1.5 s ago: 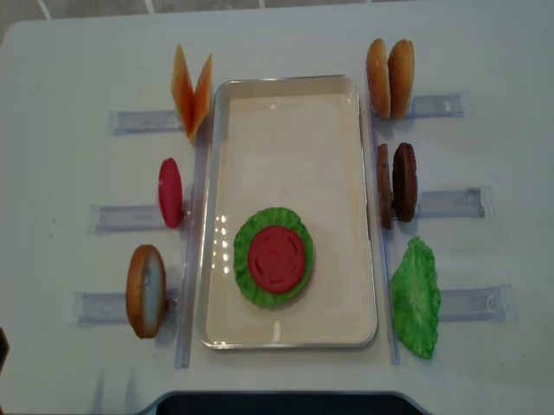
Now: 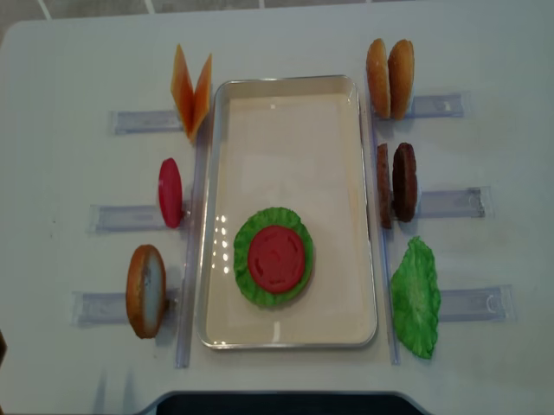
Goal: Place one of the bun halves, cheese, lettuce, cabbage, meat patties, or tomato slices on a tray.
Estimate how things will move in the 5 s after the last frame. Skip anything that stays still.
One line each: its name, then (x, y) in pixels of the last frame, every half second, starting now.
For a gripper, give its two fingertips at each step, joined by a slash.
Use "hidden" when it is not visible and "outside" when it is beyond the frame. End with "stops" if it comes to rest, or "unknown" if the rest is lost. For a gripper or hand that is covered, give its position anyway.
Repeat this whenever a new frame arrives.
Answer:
black robot gripper: outside outside outside outside (512, 207)/(552, 206) (503, 168)/(545, 170) (482, 146)/(524, 151) (455, 141)/(496, 148) (407, 163)/(448, 166) (360, 184)/(400, 184) (359, 188)/(398, 185)

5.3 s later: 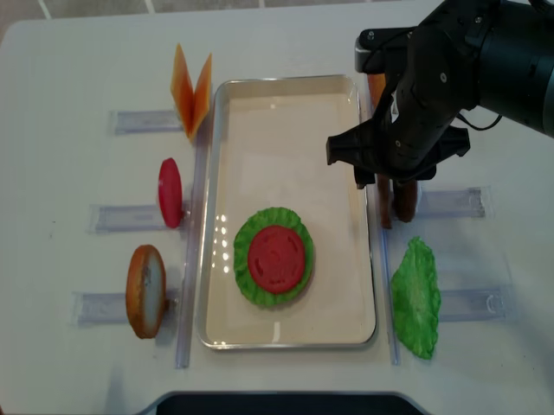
brown meat patty: (383, 186) (383, 186) (386, 185) (390, 184) (394, 169) (356, 170) (291, 196) (262, 219) (256, 248) (258, 245) (263, 242)
black robot gripper: (360, 188)/(398, 186) (362, 192)/(397, 190) (371, 192)/(396, 190) (380, 188)/(395, 187) (389, 172)/(402, 172) (356, 171)/(367, 171) (293, 196)/(302, 195) (265, 218)/(273, 220) (259, 244)/(268, 245) (263, 240)/(270, 242) (268, 237)/(275, 239)

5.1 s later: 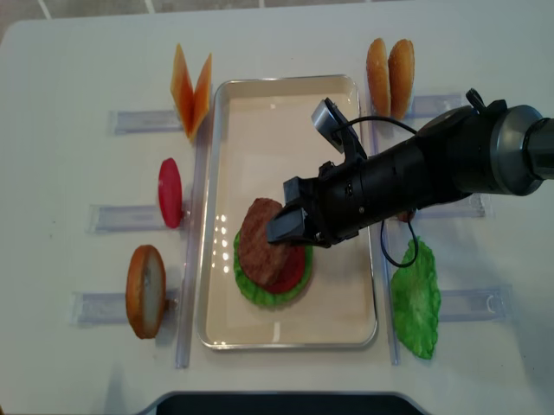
brown meat patty: (264, 242) (261, 246) (263, 247) (265, 248) (270, 250) stops
black robot gripper: (268, 237)/(276, 239) (266, 240)/(274, 241) (267, 241)/(276, 243) (269, 242)/(282, 246) (274, 231)/(297, 241) (301, 198)/(315, 211) outside outside outside outside outside

